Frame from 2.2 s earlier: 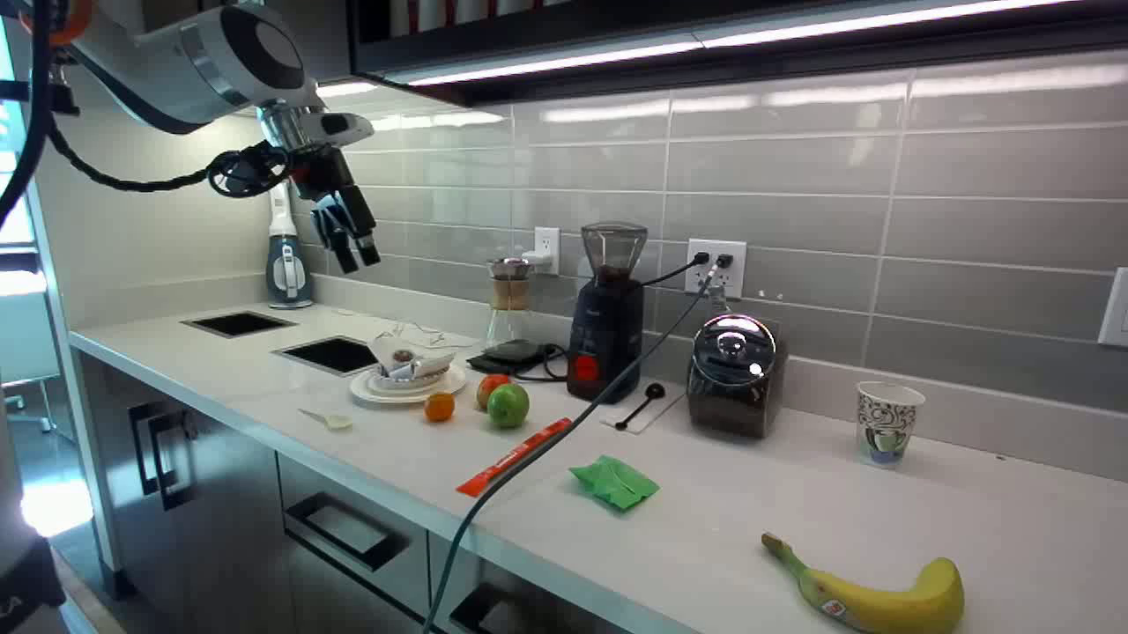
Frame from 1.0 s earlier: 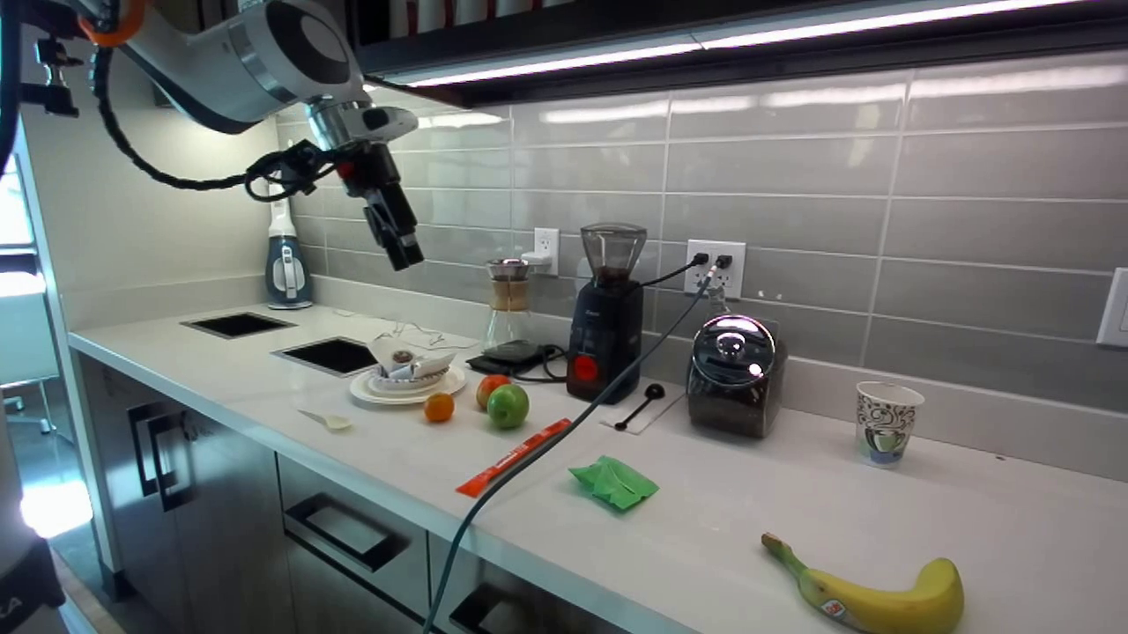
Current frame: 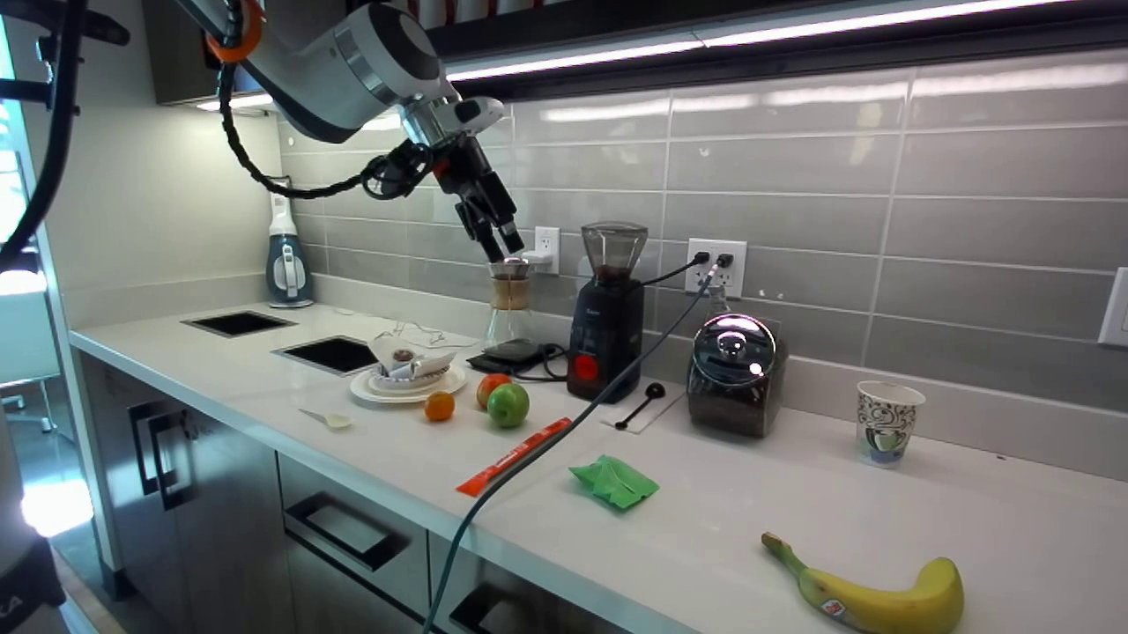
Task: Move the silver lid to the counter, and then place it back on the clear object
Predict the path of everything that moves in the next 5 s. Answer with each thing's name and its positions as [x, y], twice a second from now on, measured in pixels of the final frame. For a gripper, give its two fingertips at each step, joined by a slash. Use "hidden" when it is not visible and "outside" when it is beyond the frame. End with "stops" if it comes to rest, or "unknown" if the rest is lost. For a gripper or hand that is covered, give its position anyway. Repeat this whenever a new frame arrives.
gripper: [520, 250]/[501, 260] [574, 252]/[561, 260] [657, 272]/[631, 273] [693, 294]/[656, 294] [691, 292]/[653, 292] [711, 325]/[665, 320] [743, 333]/[691, 329] [758, 340]/[704, 336] [757, 345]/[704, 342] [754, 348]/[707, 344] [746, 352]/[721, 349]

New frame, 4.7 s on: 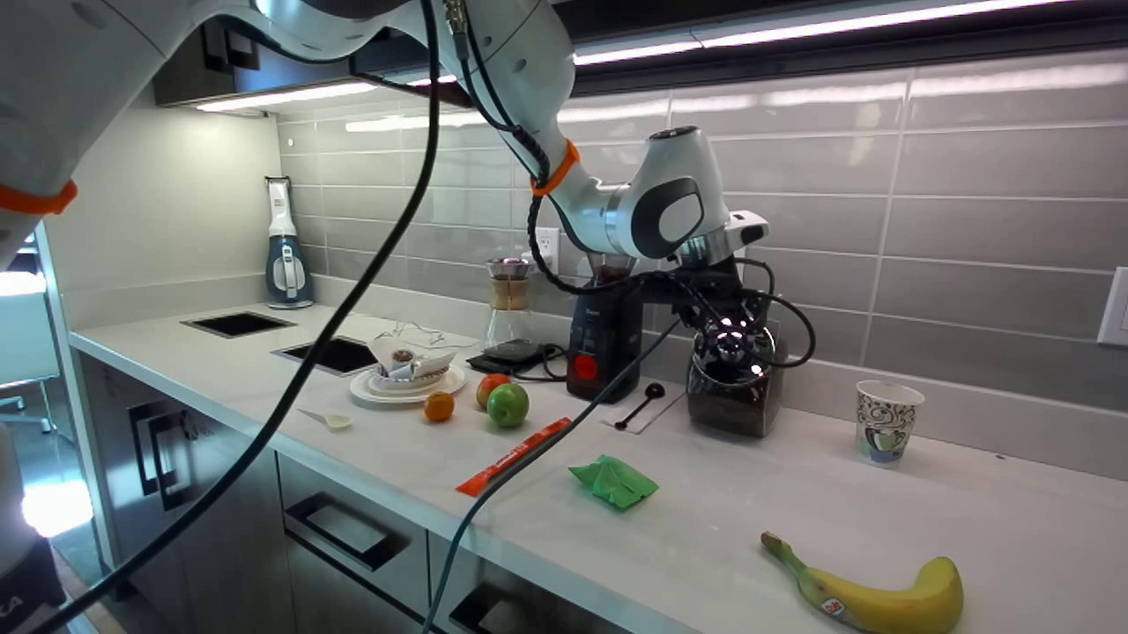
silver lid: [733, 350] [735, 349] [737, 347] [739, 344] [752, 335] [759, 340] [753, 368] [731, 416] [721, 453] [719, 476] [715, 482]
gripper: [750, 350]/[713, 346] [746, 352]/[721, 349] [747, 351]/[722, 348] [752, 342]/[727, 339] [764, 329]/[738, 327] [777, 330]/[748, 330] [770, 355]/[739, 355] [745, 406]/[715, 403] [732, 450]/[704, 444] [733, 466]/[706, 458] [729, 474]/[702, 466]

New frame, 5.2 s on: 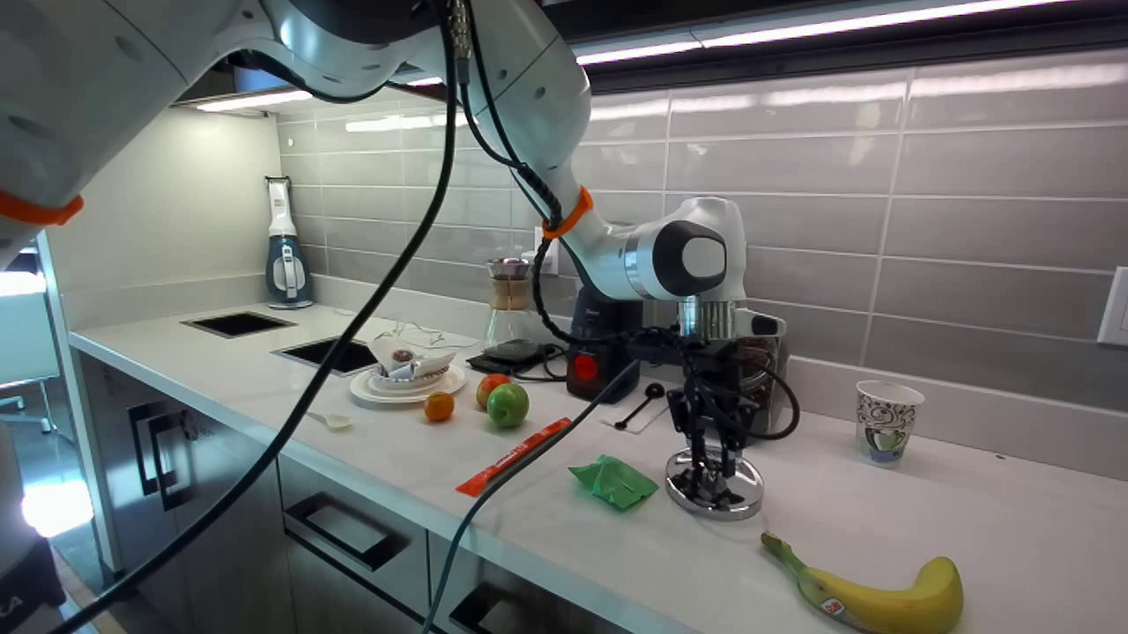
gripper: [729, 475]/[702, 467] [736, 474]/[696, 461] [745, 464]/[691, 447] [770, 403]/[715, 391] [784, 346]/[728, 339] [773, 364]/[720, 353] [745, 430]/[699, 407] [738, 468]/[695, 436] [733, 483]/[692, 448] [730, 485]/[701, 461] [732, 484]/[709, 466]

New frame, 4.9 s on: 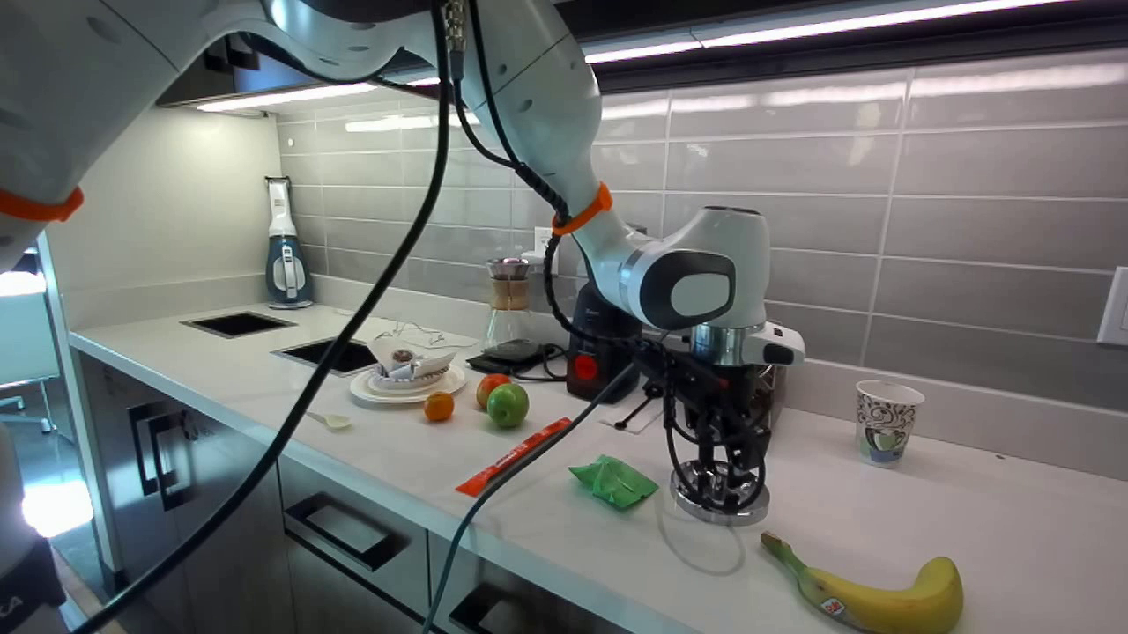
silver lid: [719, 491] [721, 481] [743, 374] [744, 344] [738, 345] stops
gripper: [736, 486]/[706, 462] [733, 478]/[712, 461] [765, 366]/[740, 356] [747, 318]/[724, 308] [738, 325]/[716, 313] [744, 338]/[721, 326] [742, 338]/[720, 325] [742, 337]/[721, 324] [746, 340]/[725, 327] stops

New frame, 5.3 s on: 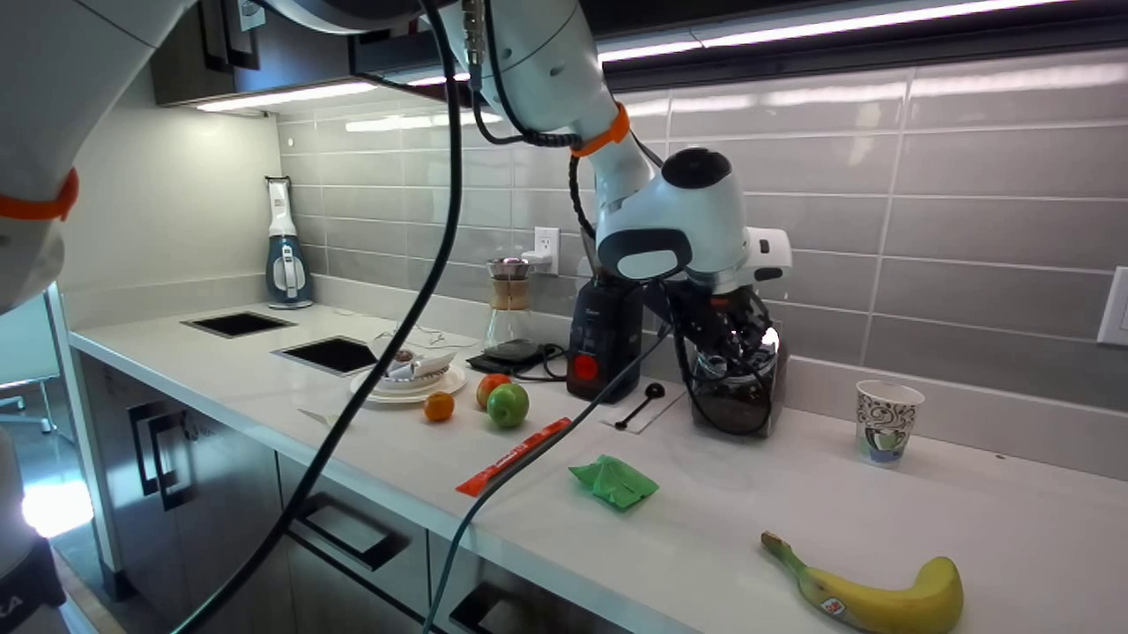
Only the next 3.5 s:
gripper: [746, 346]/[726, 332] [745, 349]/[724, 335] [742, 363]/[711, 342] [747, 370]/[706, 344] [750, 365]/[706, 340] [751, 356]/[703, 337] [759, 346]/[706, 332] [757, 333]/[699, 325]

